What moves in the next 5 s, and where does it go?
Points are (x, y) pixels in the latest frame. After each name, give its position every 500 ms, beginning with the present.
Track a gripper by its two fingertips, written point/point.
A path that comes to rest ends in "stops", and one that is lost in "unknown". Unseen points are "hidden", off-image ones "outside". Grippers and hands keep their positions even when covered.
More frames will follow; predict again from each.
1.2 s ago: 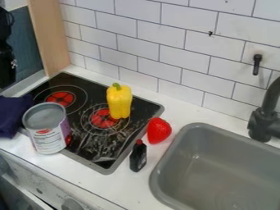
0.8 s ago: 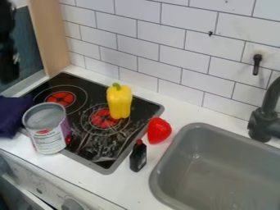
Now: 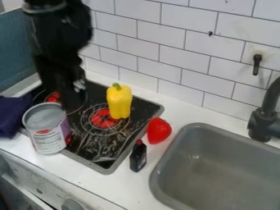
small black bottle with red cap: (138, 157) (138, 157) (138, 157) (138, 157) (138, 157) (139, 157) (125, 140) (89, 90) (53, 40) (54, 55) (55, 69)
black robot gripper: (51, 95)/(71, 112) (90, 129)/(114, 153) (101, 132)/(129, 156) (112, 139)/(138, 159) (121, 146)/(146, 163) (129, 153)/(148, 166) (118, 137)/(130, 144) (82, 87)/(94, 93) (46, 38)/(57, 42) (47, 53)/(59, 56) (49, 68)/(60, 71)

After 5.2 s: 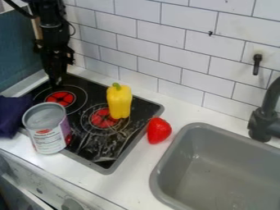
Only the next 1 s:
black robot gripper: (49, 74)/(60, 77) (48, 74)/(63, 78) (44, 74)/(68, 80)

